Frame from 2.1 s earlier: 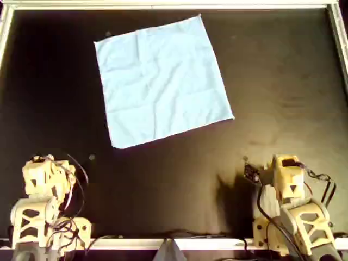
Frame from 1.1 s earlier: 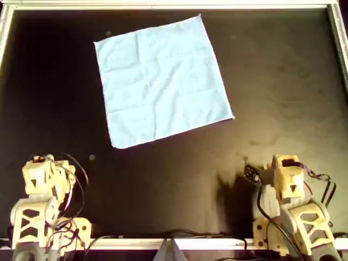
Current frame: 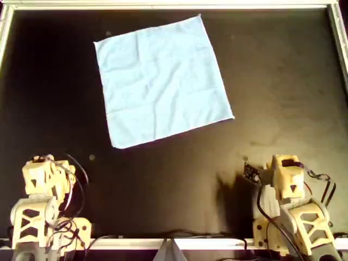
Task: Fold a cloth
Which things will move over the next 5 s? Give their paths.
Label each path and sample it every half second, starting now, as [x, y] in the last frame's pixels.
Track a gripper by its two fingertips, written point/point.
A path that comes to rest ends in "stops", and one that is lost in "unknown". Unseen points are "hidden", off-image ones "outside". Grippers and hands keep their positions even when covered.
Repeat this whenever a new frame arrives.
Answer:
left gripper: [63, 177]/[66, 179] [69, 155]/[72, 156] [79, 143]/[82, 144] [87, 143]/[92, 146] [109, 147]/[118, 154] [108, 145]/[118, 154] [110, 142]/[121, 151] [111, 140]/[121, 149] [114, 136]/[120, 141] stops
right gripper: [270, 173]/[273, 172] [270, 143]/[274, 142] [274, 131]/[277, 130] [267, 134]/[271, 132] [248, 145]/[254, 140] [239, 137]/[246, 131] [230, 126]/[239, 119] [225, 119]/[235, 111] [223, 116]/[232, 107] [222, 116]/[227, 111] [223, 115]/[227, 112]

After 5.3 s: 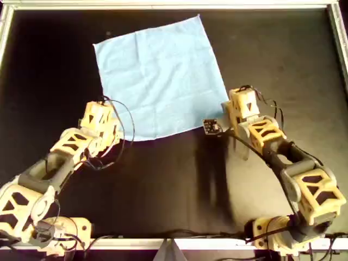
light blue cloth: [161, 82] [163, 84] [169, 87] [170, 89] [171, 82] [171, 75] [171, 69] [172, 65] stops
left gripper: [116, 136]/[119, 138] [115, 135]/[117, 138] [110, 134]/[112, 136] [109, 131]/[112, 133] [112, 110]/[115, 112] [115, 89]/[118, 90] [116, 70]/[119, 71] [111, 58]/[114, 60] [113, 55]/[115, 57] [113, 53]/[117, 55] [110, 48]/[116, 51]
right gripper: [224, 115]/[227, 113] [226, 121]/[230, 119] [229, 136]/[232, 133] [227, 136]/[230, 134] [226, 111]/[229, 109] [226, 85]/[229, 84] [226, 63]/[229, 62] [230, 53]/[233, 52] [226, 53]/[229, 52] [225, 54]/[230, 51] [225, 48]/[231, 44]

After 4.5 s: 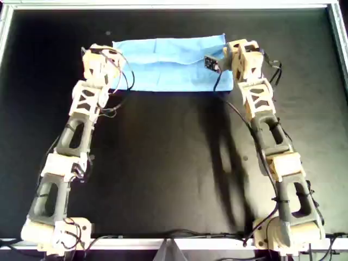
left gripper: [113, 53]/[117, 55] [110, 48]/[116, 51] [108, 44]/[115, 47] [98, 54]/[106, 58] [75, 84]/[84, 91] [53, 115]/[62, 125] [55, 126]/[65, 136] [76, 125]/[81, 129] [83, 131]/[86, 133] [87, 114]/[92, 117] [95, 103]/[104, 109]
right gripper: [225, 54]/[230, 51] [225, 48]/[231, 44] [225, 43]/[233, 36] [237, 49]/[246, 41] [265, 72]/[275, 63] [294, 95]/[305, 86] [302, 114]/[311, 109] [285, 121]/[290, 119] [276, 130]/[280, 129] [265, 117]/[270, 115] [240, 113]/[248, 108]

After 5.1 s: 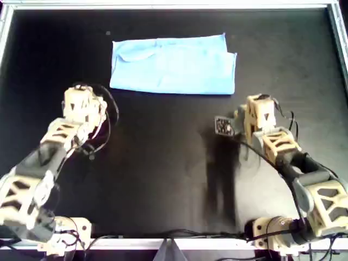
light blue cloth: [173, 66] [173, 66] [173, 66] [173, 66] [173, 66] [173, 66] [172, 69] [169, 82] [168, 96] [168, 109] [168, 120]
left gripper: [97, 101]/[107, 108] [102, 87]/[113, 93] [109, 82]/[118, 89] [110, 83]/[117, 89] [111, 84]/[117, 88] [113, 85]/[116, 88] [111, 89]/[114, 91] [107, 99]/[110, 101] [105, 114]/[108, 116] [104, 131]/[107, 133] [103, 143]/[106, 146]
right gripper: [235, 113]/[244, 107] [230, 100]/[239, 94] [225, 97]/[235, 90] [225, 95]/[233, 89] [225, 92]/[231, 88] [226, 92]/[230, 89] [226, 92]/[230, 90] [225, 105]/[229, 103] [226, 119]/[229, 117] [226, 131]/[229, 129] [227, 140]/[231, 137]

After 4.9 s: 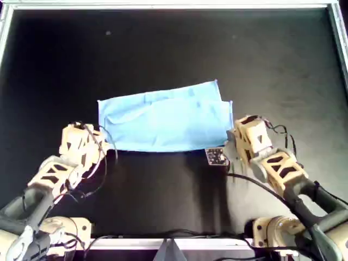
left gripper: [104, 144]/[107, 147] [98, 139]/[103, 143] [91, 134]/[98, 139] [63, 120]/[66, 121] stops
right gripper: [227, 141]/[230, 139] [230, 136]/[235, 130] [233, 130]/[239, 121] [250, 141]/[255, 135] [235, 151]/[242, 143] [227, 151]/[236, 141] [223, 144]/[232, 136] [223, 140]/[228, 136] [224, 139]/[227, 137] [224, 138]/[227, 136] [202, 138]/[205, 135]

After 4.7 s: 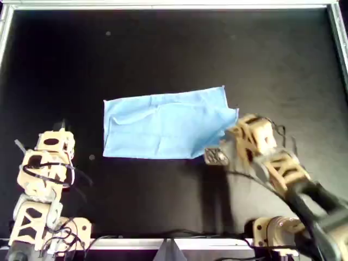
light blue cloth: [169, 125] [159, 124] [149, 123] [140, 122] stops
left gripper: [63, 120]/[66, 121] [63, 120]/[66, 121] [63, 120]/[66, 121] [63, 120]/[66, 121] [64, 120]/[66, 121] [64, 121]/[67, 122] [64, 121]/[67, 122] [65, 122]/[67, 123] [65, 123]/[68, 124] [66, 142]/[69, 143] [67, 165]/[71, 166]
right gripper: [224, 138]/[227, 135] [187, 138]/[190, 135] [150, 138]/[153, 135] [114, 138]/[116, 135] [111, 139]/[112, 134] [114, 144]/[114, 135] [157, 139]/[159, 130] [248, 114]/[254, 109] [280, 123]/[285, 121] [279, 136]/[283, 134] [272, 147]/[276, 145]

